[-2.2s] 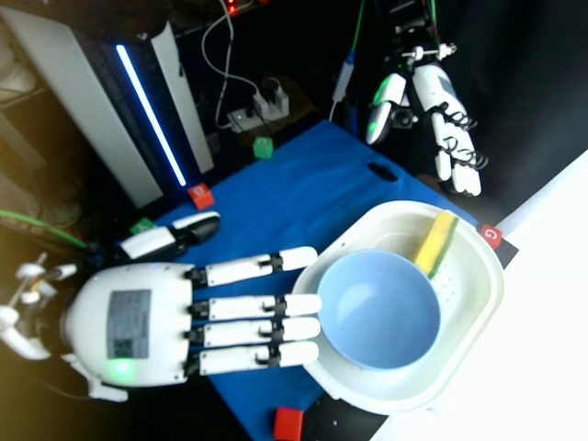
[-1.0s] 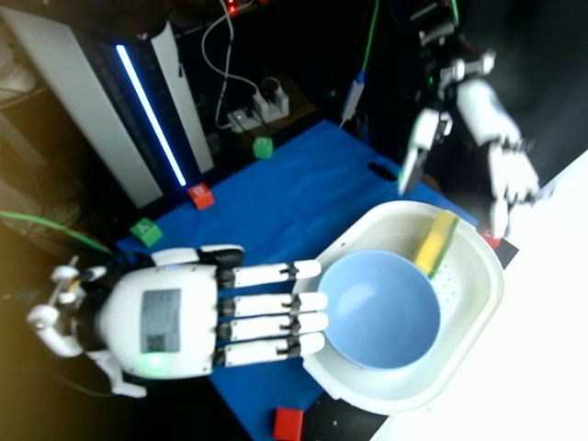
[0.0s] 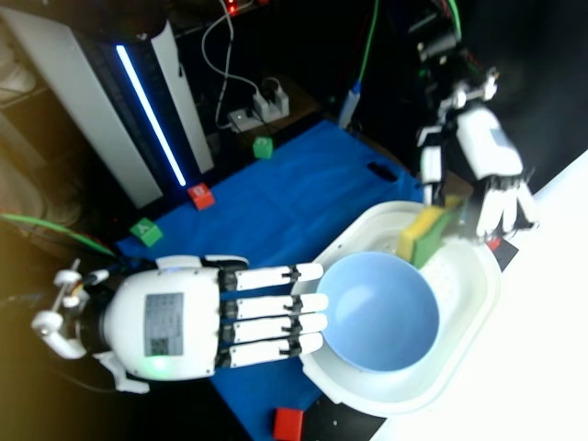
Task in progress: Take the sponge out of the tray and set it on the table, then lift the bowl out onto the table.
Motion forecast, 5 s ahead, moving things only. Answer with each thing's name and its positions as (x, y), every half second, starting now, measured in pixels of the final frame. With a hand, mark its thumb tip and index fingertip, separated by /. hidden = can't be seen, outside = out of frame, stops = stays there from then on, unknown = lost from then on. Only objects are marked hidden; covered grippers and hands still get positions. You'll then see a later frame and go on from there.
yellow and green sponge: (430, 232) (367, 158) (320, 153) (322, 173) (333, 188) (345, 202) stops
light blue bowl: (378, 311) (378, 311) (378, 311) (378, 311) (378, 311) (378, 311) (379, 311) (380, 311) (381, 312) (386, 321) (377, 338)
left robot hand: (246, 263)/(322, 270) (247, 250)/(321, 265) (246, 246)/(320, 263) (252, 245)/(330, 258) (261, 240)/(348, 252) (270, 236)/(366, 245) (306, 248)/(406, 256) (315, 277)/(403, 291) (318, 279)/(404, 290) (329, 289)/(372, 296) (326, 284)/(365, 289)
right robot hand: (430, 219)/(447, 239) (373, 139)/(379, 160) (327, 134)/(328, 155) (324, 140)/(345, 159) (328, 132)/(383, 147) (333, 124)/(421, 135) (328, 121)/(418, 139) (328, 122)/(413, 141) stops

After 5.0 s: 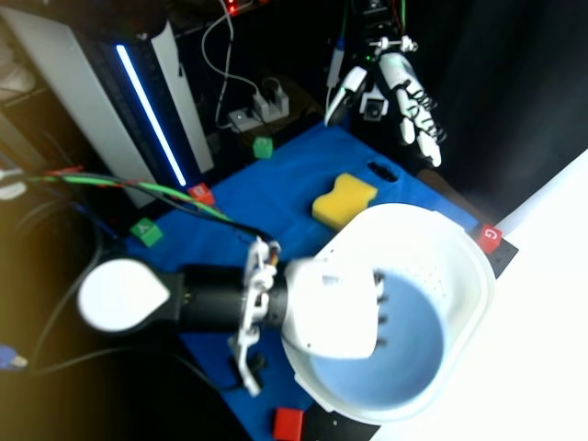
light blue bowl: (377, 338) (334, 305) (292, 272) (258, 234) (256, 169) (261, 166) (259, 174) (243, 175) (255, 182) stops
left robot hand: (326, 284)/(365, 289) (293, 260)/(327, 264) (261, 237)/(290, 239) (229, 196)/(270, 209) (179, 141)/(263, 154) (143, 120)/(230, 124) (107, 103)/(182, 103) (78, 98)/(127, 98) (86, 106)/(125, 107) (84, 104)/(124, 105) (78, 103)/(134, 78)
right robot hand: (326, 124)/(409, 142) (326, 121)/(410, 136) (325, 118)/(411, 130) (325, 116)/(410, 125) (323, 109)/(409, 121) (323, 99)/(413, 103) (324, 86)/(415, 81) (325, 71)/(410, 66) (325, 68)/(410, 66) (326, 67)/(412, 66) (340, 20)/(452, 28)

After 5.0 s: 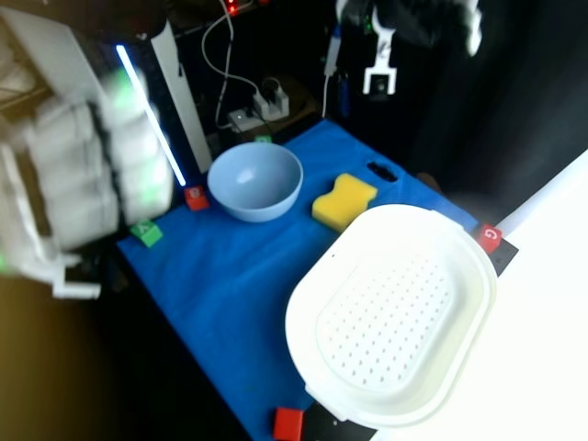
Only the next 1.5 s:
left robot hand: (78, 103)/(134, 78) (94, 57)/(157, 70) (96, 43)/(164, 47) (99, 32)/(176, 22)
right robot hand: (340, 20)/(452, 28) (322, 13)/(387, 12) (327, 21)/(345, 20) (323, 7)/(343, 22)

